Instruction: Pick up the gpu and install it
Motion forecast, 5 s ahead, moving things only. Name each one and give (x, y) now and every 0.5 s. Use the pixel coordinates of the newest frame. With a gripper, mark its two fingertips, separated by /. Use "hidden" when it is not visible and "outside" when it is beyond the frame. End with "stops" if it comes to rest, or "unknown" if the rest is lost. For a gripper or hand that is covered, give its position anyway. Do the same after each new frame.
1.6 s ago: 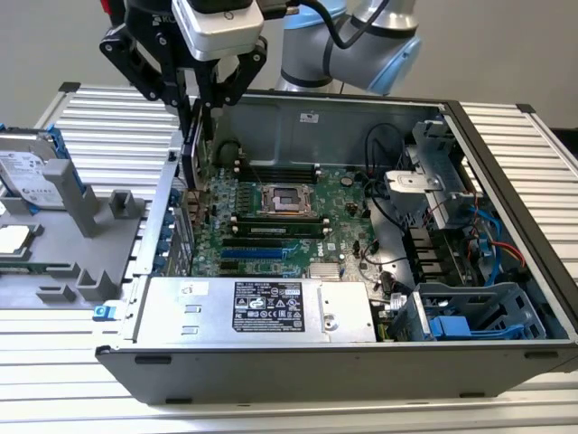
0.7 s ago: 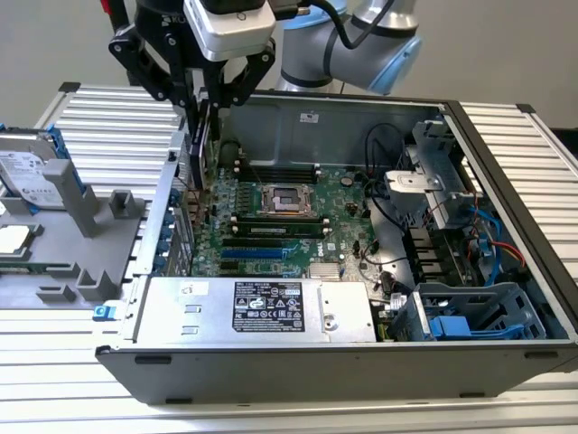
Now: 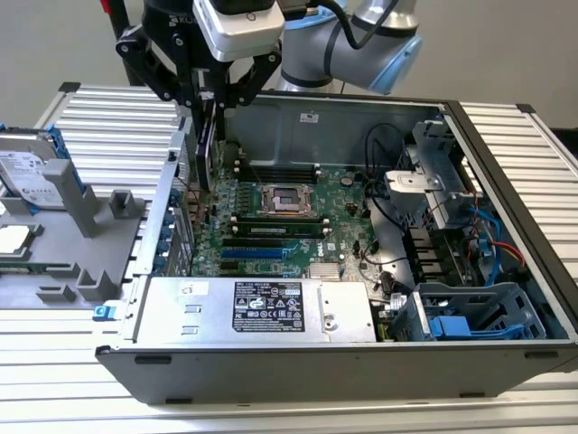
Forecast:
graphics card: (208, 142) (212, 142) (216, 142) (220, 142) (224, 142) (227, 142) (230, 142) (234, 142) (236, 142) stops
gripper: (212, 132)/(212, 132) (215, 132)/(215, 132) (219, 133)/(219, 133) (223, 133)/(223, 133) (227, 133)/(227, 133) (230, 133)/(230, 133) (233, 133)/(233, 133) (236, 133)/(236, 133) (238, 133)/(238, 133) stops

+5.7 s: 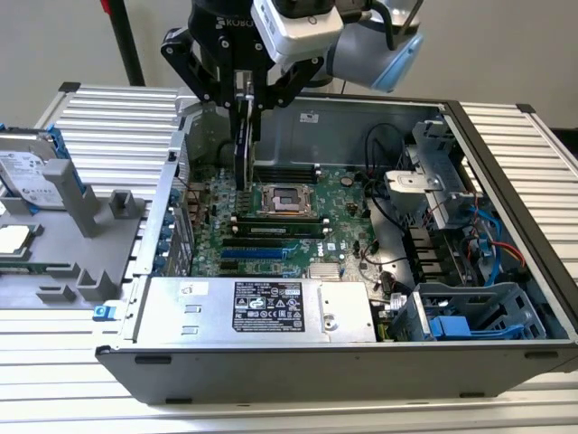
graphics card: (244, 142) (246, 142) (250, 142) (254, 142) (258, 142) (262, 142) (267, 142) (271, 142) (275, 142) stops
gripper: (245, 134)/(245, 134) (248, 134)/(248, 134) (251, 134)/(251, 134) (255, 134)/(255, 134) (259, 134)/(259, 134) (263, 134)/(263, 134) (267, 135)/(267, 135) (271, 135)/(271, 135) (275, 135)/(275, 135) stops

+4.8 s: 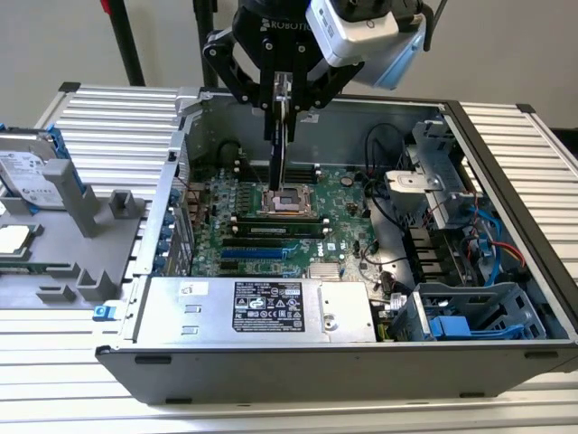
graphics card: (279, 142) (280, 142) (281, 142) (285, 142) (288, 142) (290, 142) stops
gripper: (278, 135)/(278, 135) (278, 135)/(278, 135) (279, 135)/(279, 135) (283, 135)/(283, 135) (286, 135)/(286, 135) (288, 135)/(288, 135) stops

